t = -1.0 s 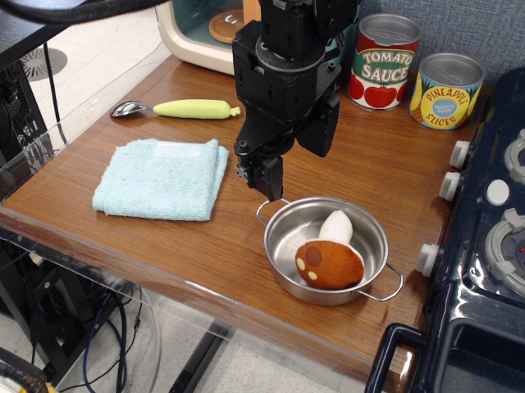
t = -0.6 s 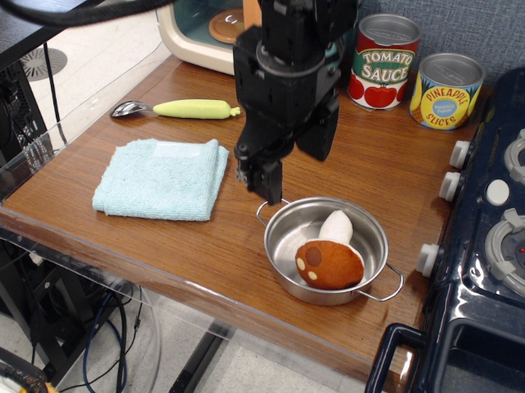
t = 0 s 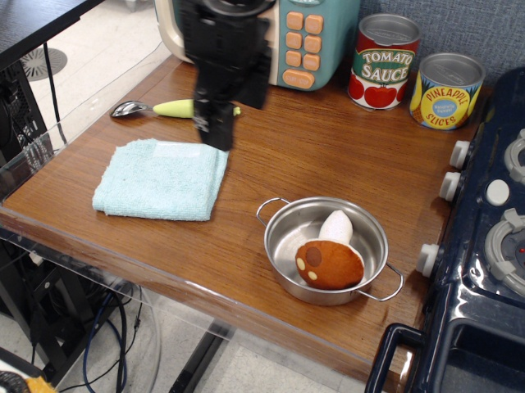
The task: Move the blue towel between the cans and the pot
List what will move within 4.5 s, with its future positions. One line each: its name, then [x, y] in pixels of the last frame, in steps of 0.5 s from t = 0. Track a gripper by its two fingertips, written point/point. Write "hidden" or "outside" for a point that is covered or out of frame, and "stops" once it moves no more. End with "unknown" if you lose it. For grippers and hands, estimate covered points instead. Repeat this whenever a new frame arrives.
light blue towel: [162, 180] [162, 180] [162, 180] [170, 179] [215, 176] [295, 173] [371, 172] [389, 177] stops
black robot gripper: [221, 149]/[257, 107] [148, 155]/[171, 118] [139, 194]/[157, 159] [153, 201]/[169, 166] [195, 196]/[211, 161] [276, 192]/[289, 158] [353, 189]/[363, 156] [376, 186]/[387, 153] [386, 147]/[396, 115] [389, 133]/[399, 102]

